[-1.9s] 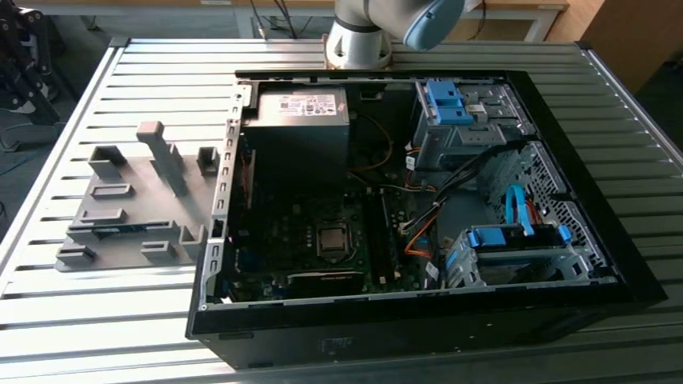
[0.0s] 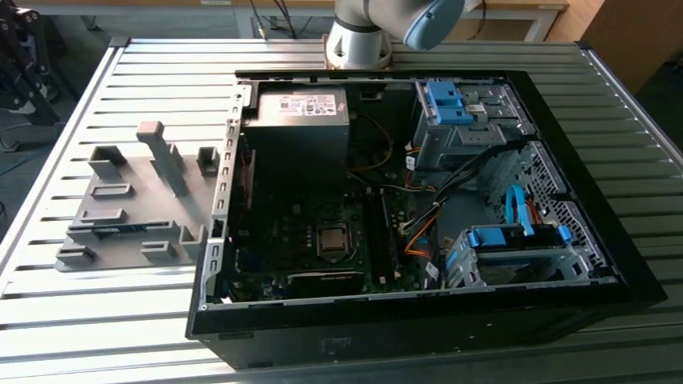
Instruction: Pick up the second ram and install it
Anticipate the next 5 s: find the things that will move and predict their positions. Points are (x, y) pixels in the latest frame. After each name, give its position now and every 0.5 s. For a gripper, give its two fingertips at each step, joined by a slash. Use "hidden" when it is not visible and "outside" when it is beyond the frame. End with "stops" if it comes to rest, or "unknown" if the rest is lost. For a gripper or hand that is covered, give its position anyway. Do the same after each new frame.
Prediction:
gripper: (49, 124)/(49, 124) (49, 125)/(49, 125) (51, 127)/(51, 128) (53, 129)/(53, 130) (54, 131)/(54, 131) (55, 131)/(55, 132) (56, 132)/(55, 132) (56, 133)/(56, 133) stops

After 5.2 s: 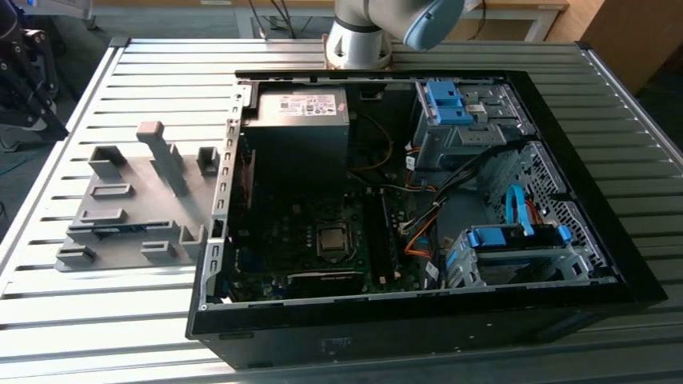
gripper: (59, 139)/(59, 139) (61, 141)/(60, 141) (64, 143)/(64, 144) (71, 139)/(64, 153) (76, 137)/(65, 158) (78, 139)/(67, 160) (79, 140)/(68, 161) (80, 141)/(69, 162) stops

